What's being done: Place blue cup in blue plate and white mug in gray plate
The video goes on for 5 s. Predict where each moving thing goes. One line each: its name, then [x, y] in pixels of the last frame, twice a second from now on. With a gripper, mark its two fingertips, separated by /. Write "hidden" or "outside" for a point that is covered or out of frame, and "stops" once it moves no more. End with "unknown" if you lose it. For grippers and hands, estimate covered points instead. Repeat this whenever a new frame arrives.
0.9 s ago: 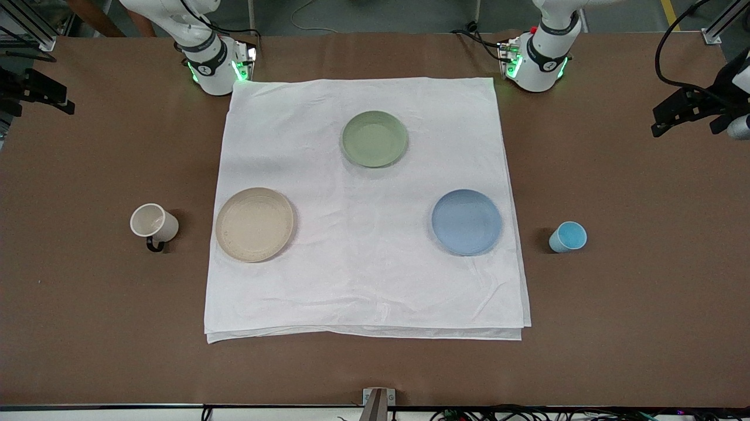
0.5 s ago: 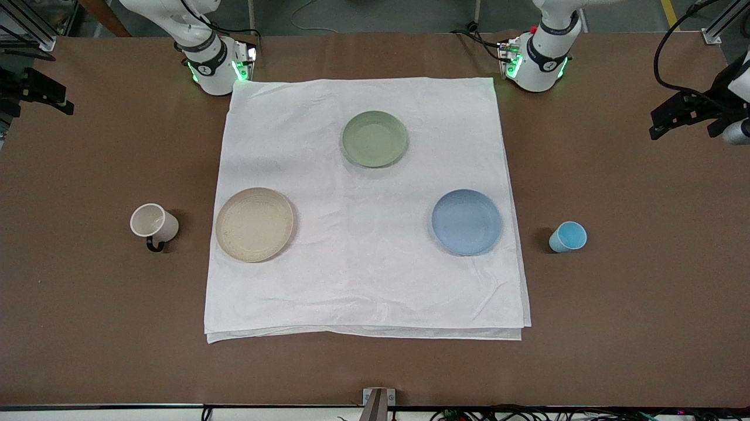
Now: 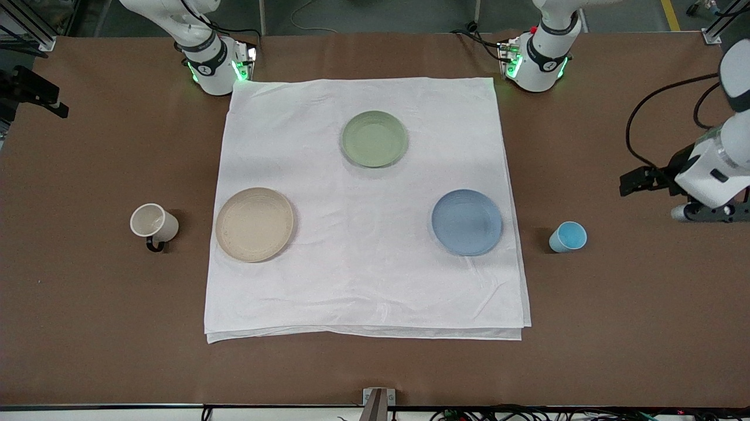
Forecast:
white mug with black handle: [155, 225] [155, 224] [161, 222] [168, 219] [188, 215] [251, 204] stops
blue cup: [568, 237] [568, 237] [565, 240] [562, 242] [546, 239] [491, 222] [469, 221] stops
robot's left gripper: [624, 191]/[670, 190] [597, 228]/[634, 226] [580, 242]/[609, 240] [580, 242]/[589, 242] [560, 240]/[561, 240] [501, 220]/[502, 220] [477, 219]/[481, 218] [488, 234]/[516, 227] [591, 226]/[638, 221] [639, 175]/[693, 170] [657, 137]/[710, 134]
robot's right gripper: [17, 117]/[66, 113] [65, 217]/[104, 217] [122, 246]/[153, 247] [145, 240]/[156, 240] [176, 232]/[182, 233] [245, 217]/[251, 219] [237, 227]/[248, 229] [185, 224]/[218, 230] [56, 193]/[97, 193] [31, 186]/[75, 186] [54, 169]/[98, 171]

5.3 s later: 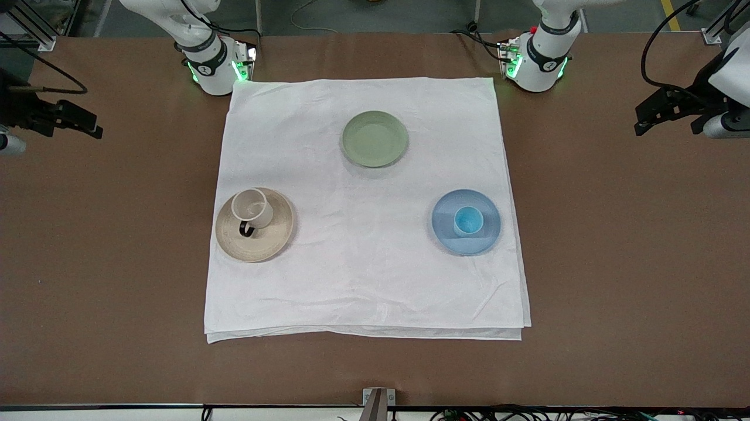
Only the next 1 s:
robot's right gripper: [54, 133]/[100, 135] [42, 100]/[88, 102] [36, 105]/[83, 107]

